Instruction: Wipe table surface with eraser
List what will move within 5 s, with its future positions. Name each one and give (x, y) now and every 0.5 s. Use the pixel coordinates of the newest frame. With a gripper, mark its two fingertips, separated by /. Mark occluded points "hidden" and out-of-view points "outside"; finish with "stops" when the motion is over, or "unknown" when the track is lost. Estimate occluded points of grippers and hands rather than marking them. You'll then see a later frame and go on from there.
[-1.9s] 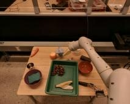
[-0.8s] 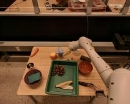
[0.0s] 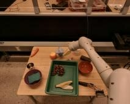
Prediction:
robot's right gripper: (66, 44)/(64, 55) (67, 44)/(65, 54) (72, 41)/(71, 53) (86, 42)/(83, 54) (94, 44)/(89, 55) (94, 44)/(89, 55) (90, 50)/(87, 60) (87, 56)/(85, 66) (89, 55)/(86, 65) (94, 51)/(91, 61) (93, 49)/(88, 57)

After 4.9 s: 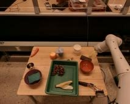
black eraser: (86, 59) (86, 59) (86, 59) (86, 59) (86, 59) (87, 59) (88, 59) (89, 60) (90, 62) (90, 62) (89, 58)
red bowl: (87, 67) (87, 67) (87, 67) (87, 67) (87, 67) (87, 67) (87, 68) (87, 69) (87, 71) (87, 73) (87, 73)
robot's right gripper: (93, 49)/(89, 58) (89, 48)/(84, 56) (87, 48)/(81, 58) (85, 49)/(81, 59) (86, 52)/(82, 62) (85, 56)/(83, 62) (86, 58)/(85, 59) (87, 61)/(87, 62) (87, 64)/(87, 65) (87, 63)/(87, 63) (87, 58)/(87, 59)

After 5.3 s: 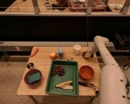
black eraser: (88, 55) (85, 54) (84, 57) (84, 62) (85, 65) (86, 65) (87, 64) (87, 64) (88, 64) (88, 63) (89, 61)
robot's right gripper: (86, 56)/(85, 56) (83, 55)/(82, 55) (82, 58)/(82, 58) (82, 63)/(82, 64) (84, 66)/(84, 67) (83, 66)/(83, 67) (85, 66)/(85, 66) (86, 66)/(86, 66) (86, 66)/(86, 66) (86, 65)/(86, 66) (87, 62)/(87, 63)

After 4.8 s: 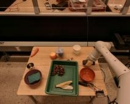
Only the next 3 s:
black eraser: (89, 63) (89, 60) (88, 59) stops
robot's right gripper: (87, 64)/(87, 65) (88, 61)/(88, 61) (86, 61)/(86, 62) stops

